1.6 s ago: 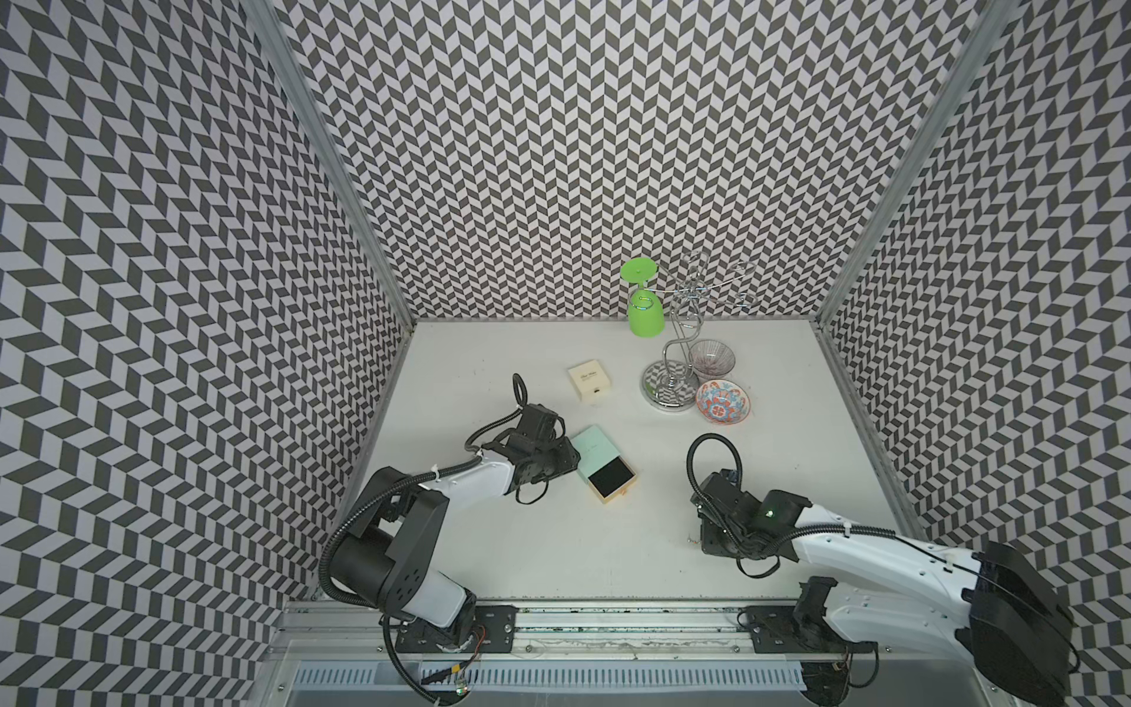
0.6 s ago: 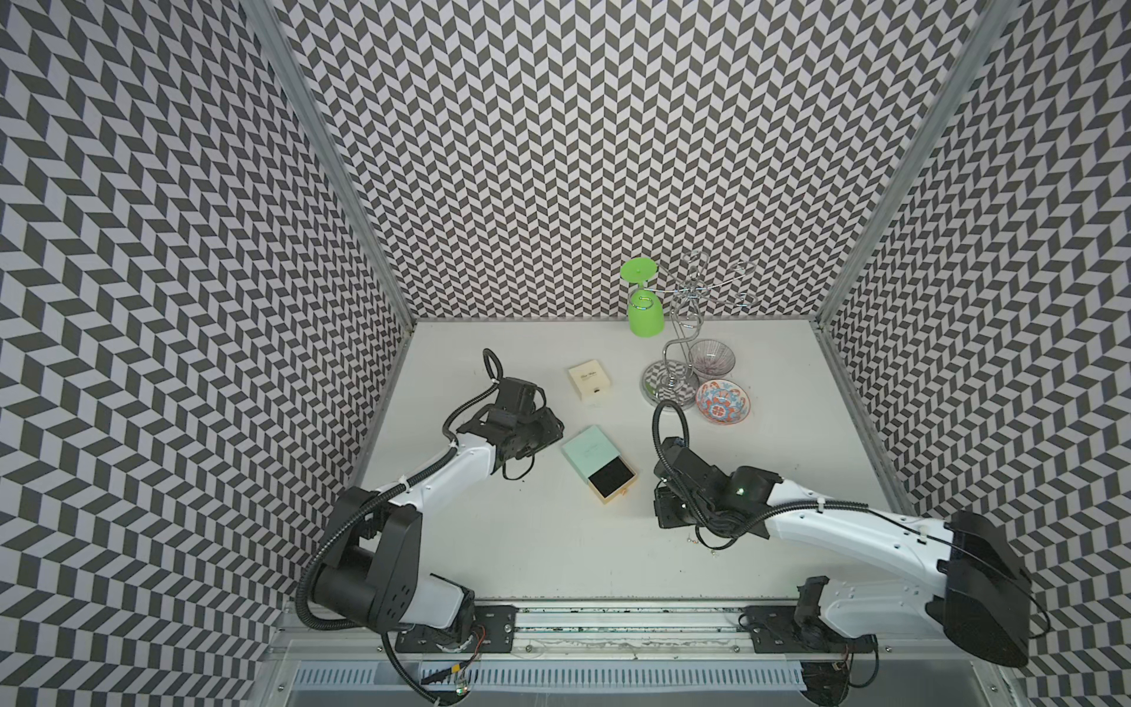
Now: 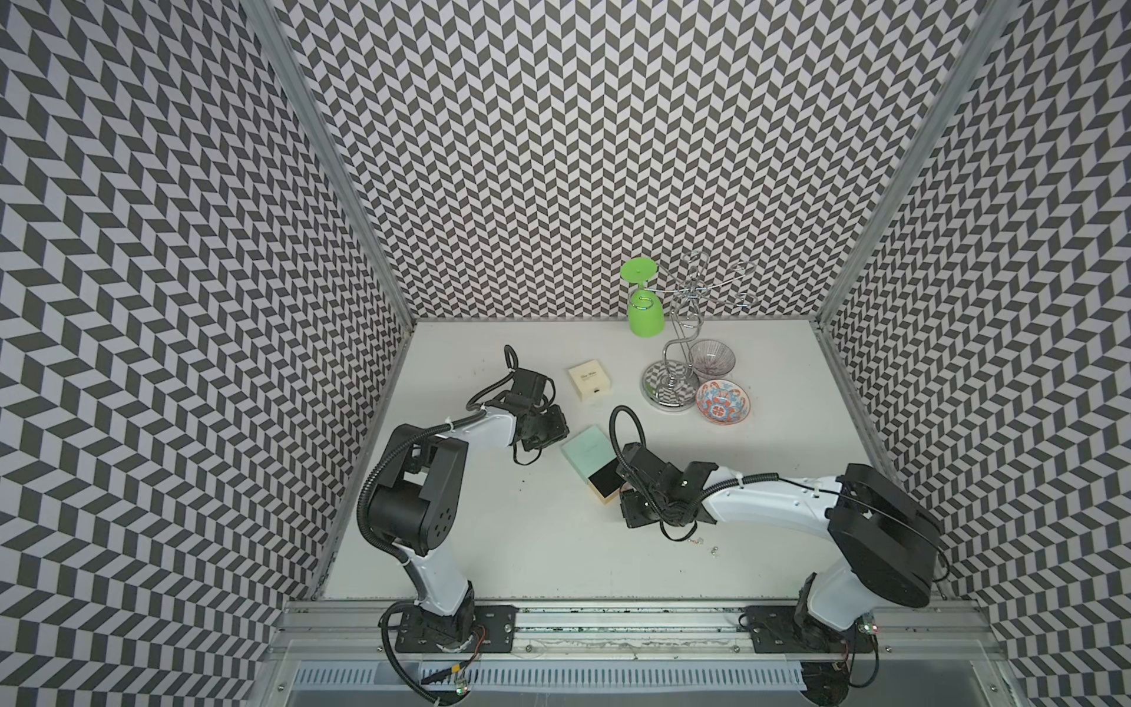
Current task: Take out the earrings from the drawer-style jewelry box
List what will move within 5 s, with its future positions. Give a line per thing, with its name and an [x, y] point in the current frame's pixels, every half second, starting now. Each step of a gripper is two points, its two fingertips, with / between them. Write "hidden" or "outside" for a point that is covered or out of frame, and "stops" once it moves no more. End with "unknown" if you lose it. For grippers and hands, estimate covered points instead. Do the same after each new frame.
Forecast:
mint green jewelry box: [599, 463] [594, 460] [589, 457] [584, 450] [573, 431] [567, 422] stops
cream jewelry box: [588, 378] [588, 378] [588, 378] [588, 378] [588, 378] [588, 378] [588, 378] [596, 380] [615, 398] [632, 419] [646, 437]
robot's left gripper: [560, 435]/[570, 430] [567, 438]/[577, 433] [567, 438]/[577, 434] [534, 422]/[554, 411] [520, 436]/[540, 421] [531, 405]/[544, 392] [555, 367]/[565, 357] [570, 370]/[580, 361] [594, 376]/[604, 370] [617, 412]/[628, 408] [634, 424]/[646, 421]
robot's right gripper: [625, 510]/[632, 508] [616, 491]/[623, 489] [600, 474]/[607, 472] [600, 467]/[607, 464] [576, 446]/[582, 443] [595, 441]/[603, 439] [635, 444]/[647, 444] [641, 438]/[652, 439] [654, 433]/[666, 434] [678, 429]/[690, 432] [679, 456]/[692, 458]

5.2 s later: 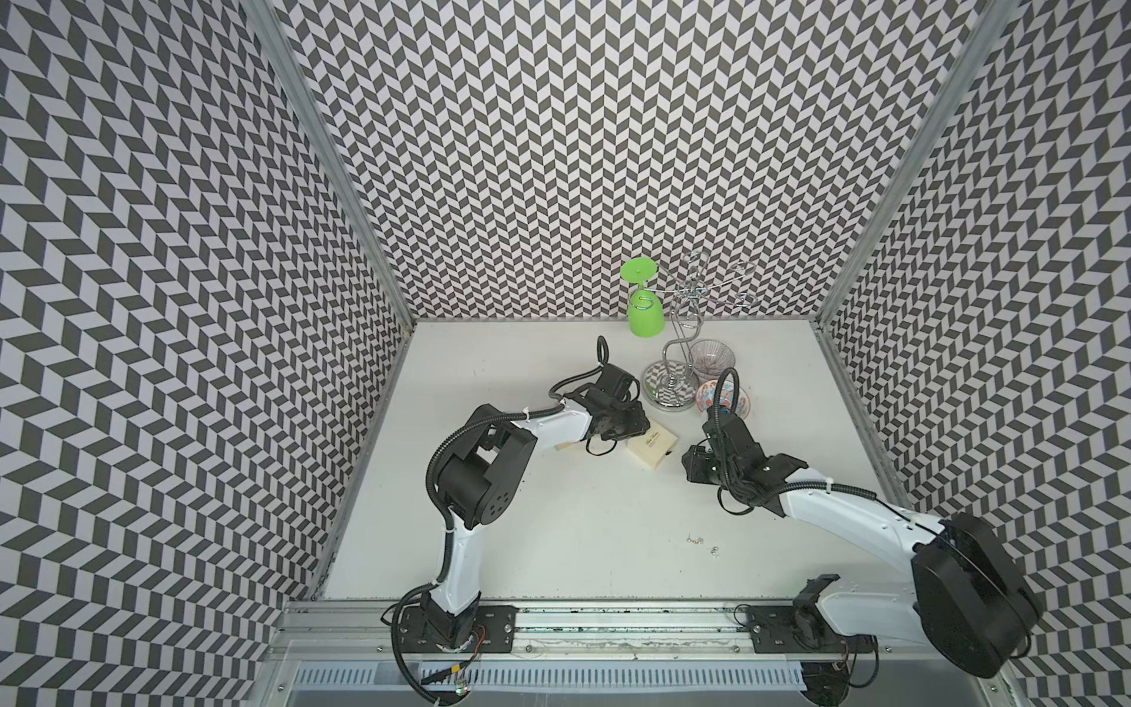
cream jewelry box: [652, 444] [652, 444] [648, 445] [644, 446] [634, 452] [613, 475] stops
robot's left gripper: [640, 428]/[652, 425] [613, 425]/[635, 415] [603, 456]/[623, 443] [602, 461]/[621, 449] [591, 463]/[610, 451] [572, 483]/[590, 468] [575, 509]/[592, 491] [589, 506]/[601, 493] [591, 492]/[600, 483] stops
robot's right gripper: [683, 458]/[696, 460] [677, 425]/[694, 428] [662, 424]/[676, 426] [652, 429]/[665, 430] [640, 439]/[651, 438] [614, 467]/[624, 467] [631, 458]/[646, 459] [637, 524]/[650, 518] [623, 514]/[636, 507] [617, 506]/[630, 501] [617, 502]/[627, 498]

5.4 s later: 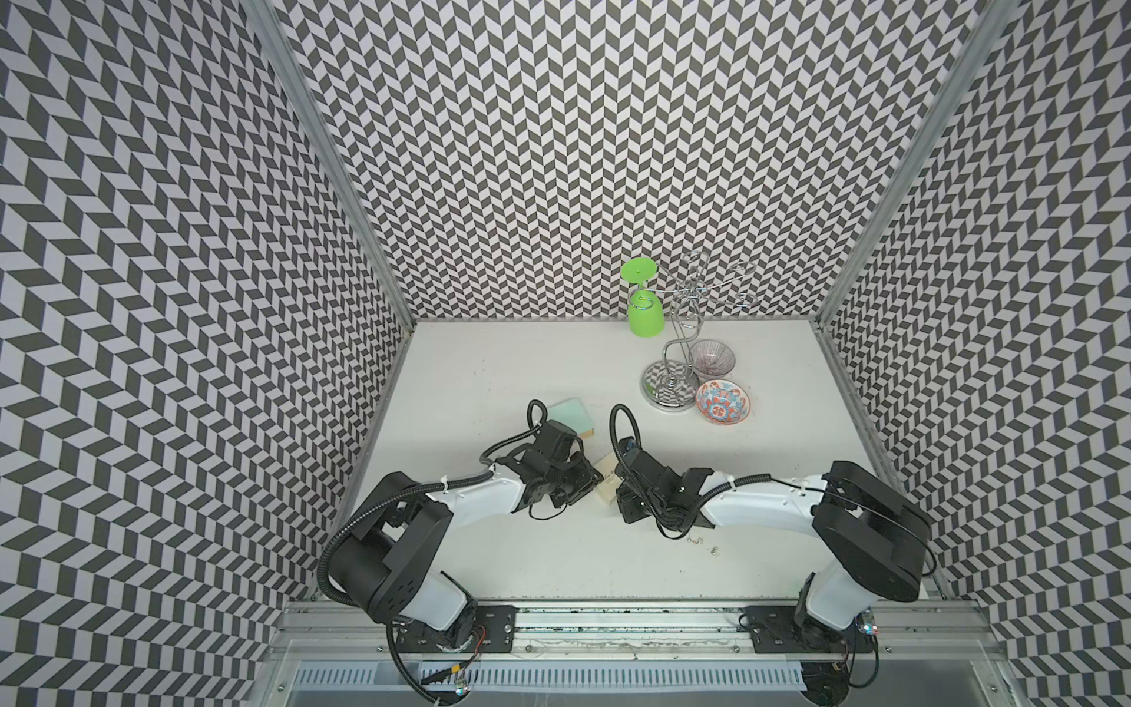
robot's left gripper: [593, 487]/[603, 478] [592, 487]/[604, 477] [594, 484]/[605, 476] [595, 482]/[604, 474] [596, 478]/[606, 471] [602, 466]/[612, 460] stops
robot's right gripper: [622, 496]/[627, 494] [629, 495]/[630, 495] [630, 499]/[631, 499] [643, 511]/[644, 510] [640, 515]/[648, 512] [633, 492]/[643, 489] [620, 482]/[629, 480] stops

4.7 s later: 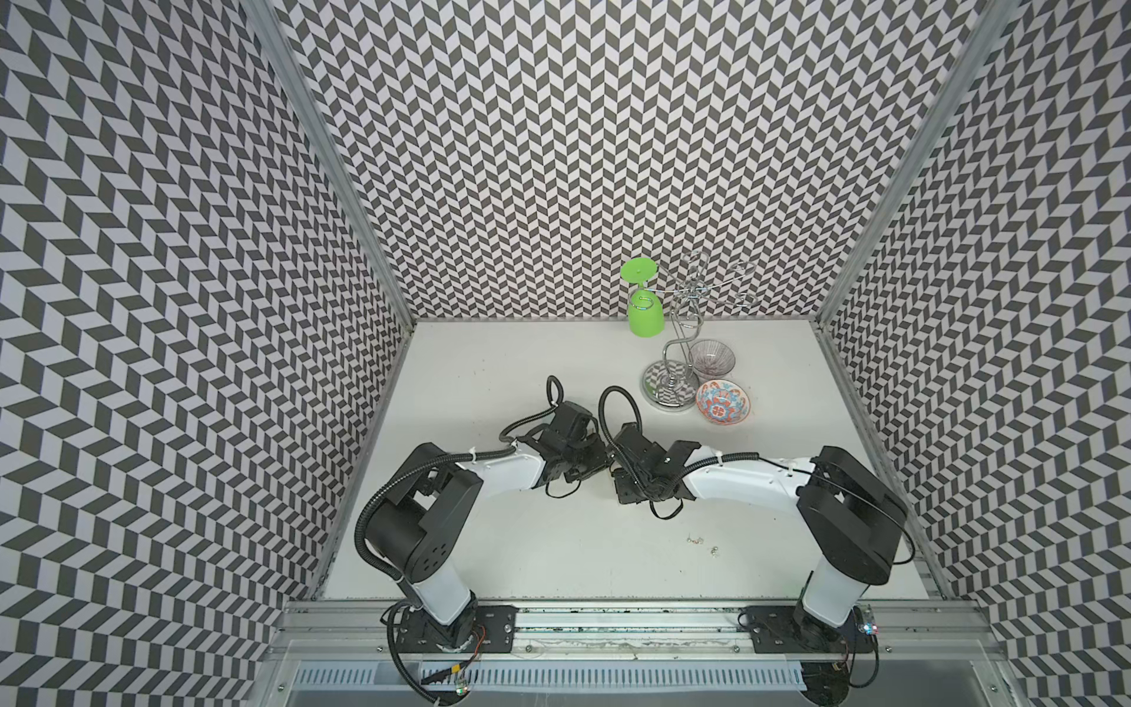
robot's right gripper: [625, 488]/[629, 487] [626, 488]/[628, 487] [629, 484]/[632, 484] [641, 544]/[645, 543] [627, 549]/[635, 546] [620, 511]/[630, 509] [630, 479]/[639, 477] stops

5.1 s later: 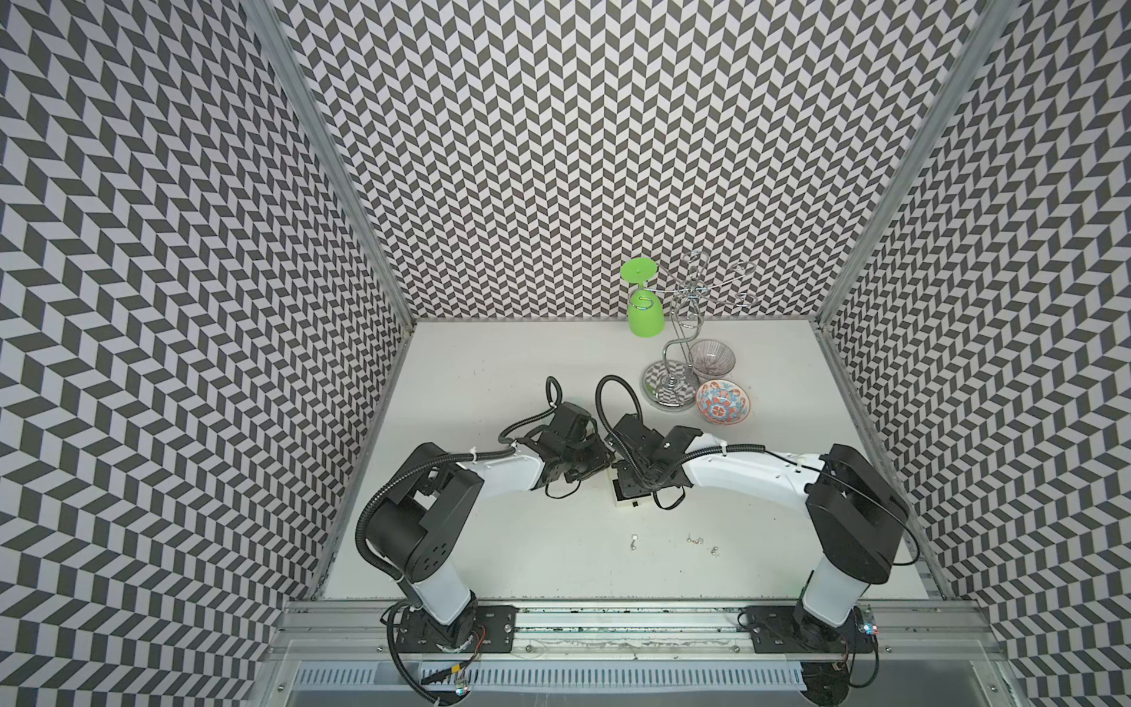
robot's left gripper: [605, 462]/[615, 457] [605, 462]/[615, 457] [605, 462]/[615, 457] [605, 462]/[615, 457] [605, 462]/[615, 457] [603, 454]/[620, 444] [600, 446]/[614, 438] [604, 447]/[616, 440] [603, 448]/[616, 441] [604, 448]/[616, 442] [603, 439]/[620, 431]
robot's right gripper: [632, 480]/[636, 479] [641, 481]/[644, 480] [650, 554]/[654, 553] [639, 552]/[643, 550] [634, 539]/[643, 536] [647, 530]/[653, 529] [641, 520]/[647, 519] [635, 509]/[640, 509] [630, 494]/[635, 494] [623, 488]/[628, 488] [623, 486]/[631, 485]

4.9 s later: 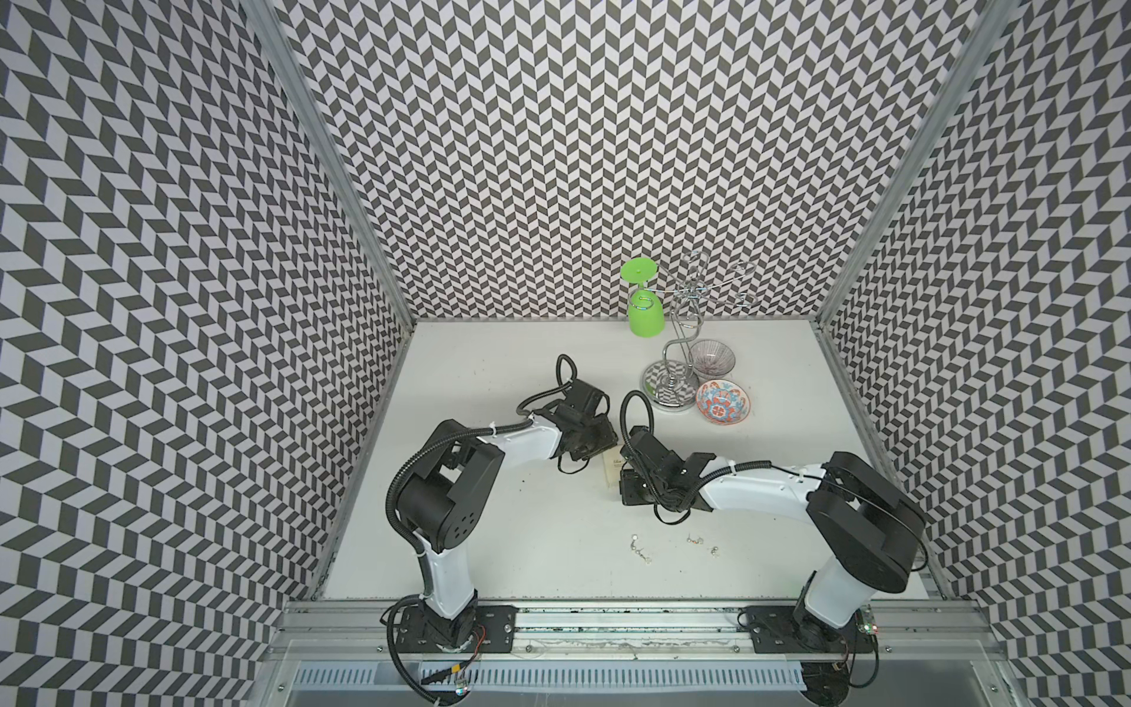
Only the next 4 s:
robot's left gripper: [603, 444]/[618, 437] [568, 428]/[605, 409] [481, 437]/[522, 412] [423, 453]/[469, 435] [424, 432]/[469, 415] [440, 396]/[490, 389] [442, 420]/[488, 413] [440, 405]/[484, 399] [446, 407]/[490, 402]
robot's right gripper: [622, 487]/[629, 487] [646, 462]/[683, 465] [742, 437]/[790, 457] [770, 429]/[819, 448] [759, 419]/[808, 426] [752, 412]/[801, 413] [750, 412]/[797, 412] [743, 403]/[788, 404] [745, 399]/[790, 401]

